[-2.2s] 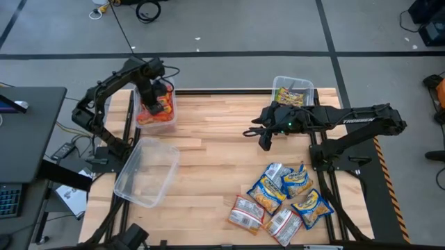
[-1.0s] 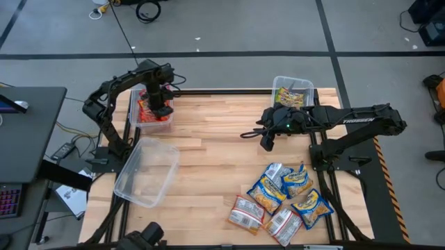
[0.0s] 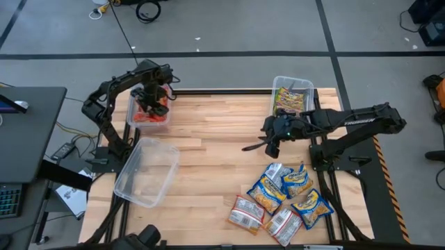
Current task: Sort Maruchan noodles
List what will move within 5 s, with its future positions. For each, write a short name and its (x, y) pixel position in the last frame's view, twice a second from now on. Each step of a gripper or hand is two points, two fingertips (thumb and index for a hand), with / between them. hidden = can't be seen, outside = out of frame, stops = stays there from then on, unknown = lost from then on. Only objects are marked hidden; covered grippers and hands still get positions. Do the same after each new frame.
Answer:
red noodle packet: (150, 113) (149, 114) (149, 114) (150, 114) (151, 113) (150, 113) (148, 112) (148, 117) (148, 122) stops
robot's left gripper: (146, 113)/(151, 117) (141, 110)/(147, 114) (144, 126)/(148, 128) (151, 103)/(157, 106) (148, 111)/(154, 115) (151, 116)/(154, 121) (152, 109)/(152, 109) (152, 118)/(152, 118) (147, 109)/(151, 113) (143, 130)/(148, 132) (147, 115)/(152, 118)
robot's right gripper: (259, 138)/(261, 131) (258, 134)/(260, 127) (257, 132)/(260, 125) (253, 134)/(255, 126) (241, 158)/(242, 150) (241, 159)/(243, 151) (241, 154)/(243, 147) (244, 156)/(246, 149) (244, 155)/(246, 147) (244, 156)/(246, 148) (241, 162)/(241, 154)

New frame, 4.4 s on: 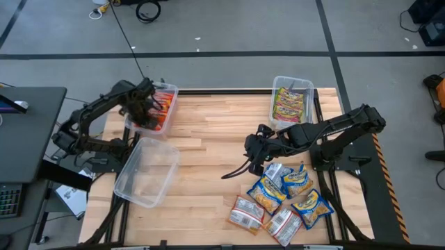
red and white noodle packet: (246, 214) (246, 214) (246, 214) (246, 214) (245, 212) (244, 205) (237, 201) (231, 200) hidden hidden (222, 172)
robot's left gripper: (142, 127)/(146, 129) (147, 120)/(152, 123) (155, 101)/(160, 105) (155, 108)/(157, 113) (153, 111)/(156, 117) (155, 107)/(158, 113) (166, 100)/(166, 108) (166, 107)/(166, 115) (166, 105)/(166, 114) (166, 107)/(166, 114) (168, 111)/(166, 119)
robot's right gripper: (244, 155)/(246, 148) (242, 158)/(244, 150) (247, 212)/(245, 203) (244, 230)/(240, 219) (249, 229)/(242, 220) (248, 215)/(248, 214) (229, 175)/(229, 174) (227, 193)/(224, 187) (237, 209)/(226, 201) (235, 201)/(233, 199) (222, 178)/(222, 178)

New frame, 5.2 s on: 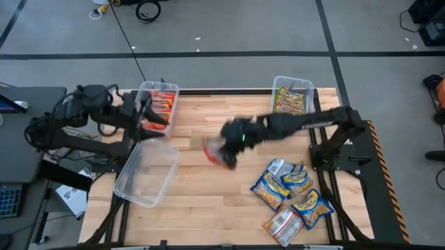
red and white noodle packet: (216, 151) (211, 115) (211, 83) (212, 79) (215, 77) (213, 76) (210, 72) (191, 86) (173, 100) (154, 113) (151, 117)
robot's left gripper: (170, 123)/(166, 134) (183, 120)/(184, 130) (182, 110)/(187, 117) (207, 94)/(215, 103) (212, 88)/(221, 96) (206, 81)/(217, 89) (214, 81)/(221, 86) (199, 80)/(203, 82) (157, 101)/(161, 99) (158, 116)/(161, 112) (160, 119)/(161, 115)
robot's right gripper: (219, 153)/(219, 152) (213, 112)/(214, 112) (216, 81)/(217, 81) (216, 78)/(217, 78) (215, 82)/(216, 82) (217, 78)/(218, 77) (214, 76)/(215, 75) (216, 72)/(221, 69) (237, 69)/(243, 64) (241, 94)/(247, 89) (247, 106)/(252, 99)

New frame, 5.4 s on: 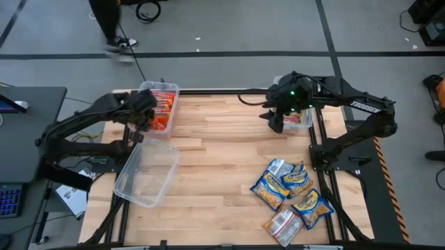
red noodle packet: (152, 124) (153, 123) (153, 121) (153, 118) (154, 115) stops
human hand: outside outside outside (313, 1)/(308, 3) (383, 10)/(378, 14) (426, 21)/(417, 24) outside outside outside outside outside
robot's left gripper: (153, 125)/(155, 120) (157, 124)/(159, 119) (162, 128)/(163, 123) (161, 127)/(162, 122) (156, 127)/(160, 117) (154, 135)/(159, 126) (149, 134)/(153, 126) (147, 134)/(151, 126) (147, 129)/(153, 120) (150, 125)/(158, 118) (158, 133)/(165, 131)
robot's right gripper: (259, 117)/(262, 108) (264, 127)/(266, 119) (268, 131)/(270, 122) (268, 132)/(270, 123) (269, 131)/(271, 122) (269, 131)/(271, 122) (269, 131)/(271, 123) (272, 138)/(274, 130) (273, 133)/(275, 124) (267, 148)/(266, 137) (260, 197)/(258, 186)

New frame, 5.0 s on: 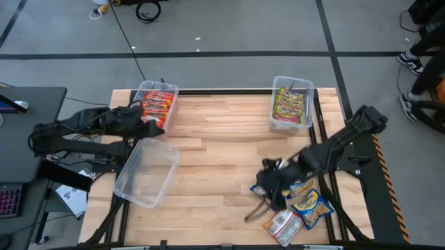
red and white noodle packet: (284, 226) (284, 226) (284, 226) (284, 226) (279, 218) (264, 205) (252, 185) (246, 176) (242, 170) (236, 162) (219, 139)
orange shop vacuum: (442, 94) (442, 94) (442, 92) (440, 87) (438, 85) (428, 75) (392, 67) (354, 61) (315, 54) (282, 45) (257, 37)
robot's left gripper: (158, 133)/(165, 131) (180, 139)/(181, 146) (180, 140)/(181, 147) (184, 137)/(184, 145) (185, 134)/(185, 142) (206, 143)/(206, 154) (224, 159)/(224, 174) (243, 166)/(240, 184) (244, 161)/(240, 178) (241, 157)/(239, 165) (224, 147)/(224, 151)
robot's right gripper: (260, 197)/(258, 186) (287, 245)/(280, 234) (297, 241)/(286, 230) (298, 241)/(289, 231) (283, 227)/(282, 226) (267, 207)/(267, 207) (258, 184)/(258, 184) (250, 174)/(250, 174) (244, 175)/(245, 175) (235, 161)/(235, 161) (251, 147)/(250, 140)

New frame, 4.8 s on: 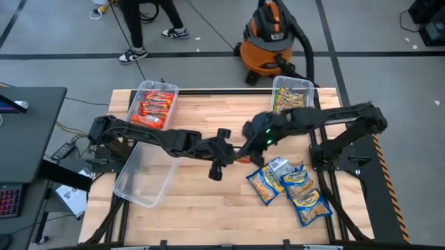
clear tub of red noodle packets: (152, 110) (152, 110) (154, 113) (157, 117) (159, 120) stops
red noodle packet: (154, 112) hidden hidden hidden (164, 116) stops
red and white noodle packet: (147, 122) (147, 122) (153, 122) (158, 123) (162, 123) (163, 125) stops
red and white noodle packet: (237, 154) (192, 117) (180, 123) (168, 130) (159, 135) (159, 137) stops
orange shop vacuum: (268, 40) (240, 33) (206, 33) (172, 32) (138, 31) (102, 31) (66, 31) (40, 26) (21, 20) (10, 17) hidden
robot's left gripper: (237, 155)/(236, 158) (192, 123)/(192, 127) (159, 104)/(160, 107) (159, 115)/(158, 117) (165, 116)/(165, 118) (166, 113)/(166, 115) (167, 124)/(166, 127) (165, 126)/(165, 133) (159, 128)/(159, 135) (148, 122)/(150, 130) (151, 107)/(156, 114)
robot's right gripper: (239, 156)/(240, 153) (265, 131)/(264, 124) (251, 130)/(251, 124) (228, 129)/(229, 123) (232, 130)/(233, 124) (239, 118)/(241, 112) (238, 110)/(242, 105) (239, 111)/(244, 103) (239, 116)/(244, 107) (249, 135)/(249, 124) (265, 165)/(261, 154)

